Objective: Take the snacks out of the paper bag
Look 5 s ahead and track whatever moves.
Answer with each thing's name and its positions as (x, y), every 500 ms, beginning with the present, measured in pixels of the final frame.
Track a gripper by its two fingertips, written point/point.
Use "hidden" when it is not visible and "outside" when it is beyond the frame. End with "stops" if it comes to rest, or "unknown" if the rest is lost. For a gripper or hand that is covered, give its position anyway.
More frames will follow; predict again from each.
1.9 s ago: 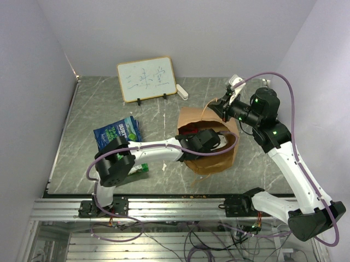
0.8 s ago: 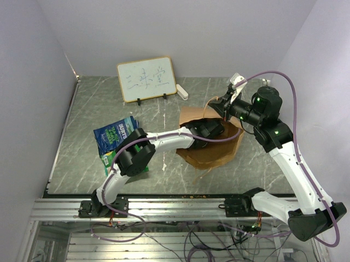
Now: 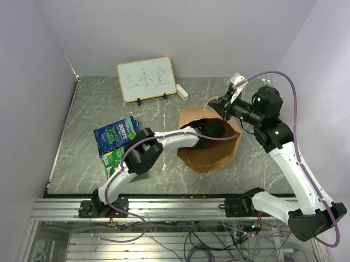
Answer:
red snack packet: hidden hidden hidden (194, 134) (149, 116) (127, 114) (125, 123) (123, 127) (121, 128) (120, 129) hidden
robot's left gripper: (185, 126)/(190, 138) (185, 127)/(185, 128) (189, 128)/(189, 128) (190, 141)/(190, 141) (158, 114)/(158, 114) (125, 124)/(125, 124) (124, 126)/(124, 126) (119, 131)/(120, 131) (113, 135)/(116, 134) (109, 126)/(122, 120) (168, 126)/(180, 126)
robot's right gripper: (208, 102)/(208, 102) (207, 103)/(207, 103) (208, 101)/(208, 101) (215, 95)/(215, 95) (216, 96)/(216, 96) (214, 99)/(214, 99) (213, 99)/(213, 99) (213, 100)/(213, 100) (213, 100)/(213, 100) (211, 102)/(211, 101) (205, 105)/(205, 105)

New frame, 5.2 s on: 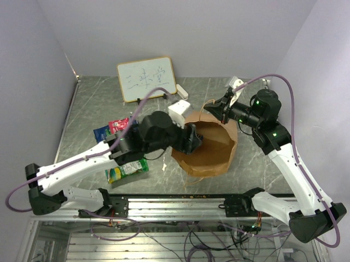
small blue candy packet: (191, 135) (191, 135) (191, 135) (191, 135) hidden hidden hidden (199, 142) (177, 121) hidden hidden
robot's left gripper: (189, 134)/(201, 142) (207, 149)/(214, 159) (202, 146)/(204, 152) (199, 143)/(201, 149) (196, 135)/(200, 145) (196, 133)/(196, 135) (204, 134)/(204, 134) (204, 138)/(204, 138) (160, 114)/(160, 114) (128, 124)/(128, 124) (127, 136)/(127, 136)

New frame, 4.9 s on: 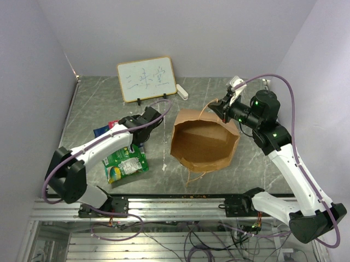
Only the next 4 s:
brown paper bag: (205, 140) (205, 142) (206, 143) (217, 148) (230, 151) stops
robot's left gripper: (126, 134)/(126, 134) (124, 136)/(129, 140) (131, 114)/(144, 120) (134, 105)/(148, 111) (135, 104)/(150, 109) (137, 92)/(157, 96) (121, 71)/(143, 69) (76, 67)/(99, 60) (77, 70)/(100, 63)
robot's right gripper: (209, 104)/(209, 104) (209, 105)/(209, 105) (210, 105)/(210, 105) (223, 97)/(223, 97) (252, 111)/(252, 111) (253, 109)/(265, 112) (254, 89)/(279, 90) (261, 77)/(283, 80) (262, 75)/(284, 81)

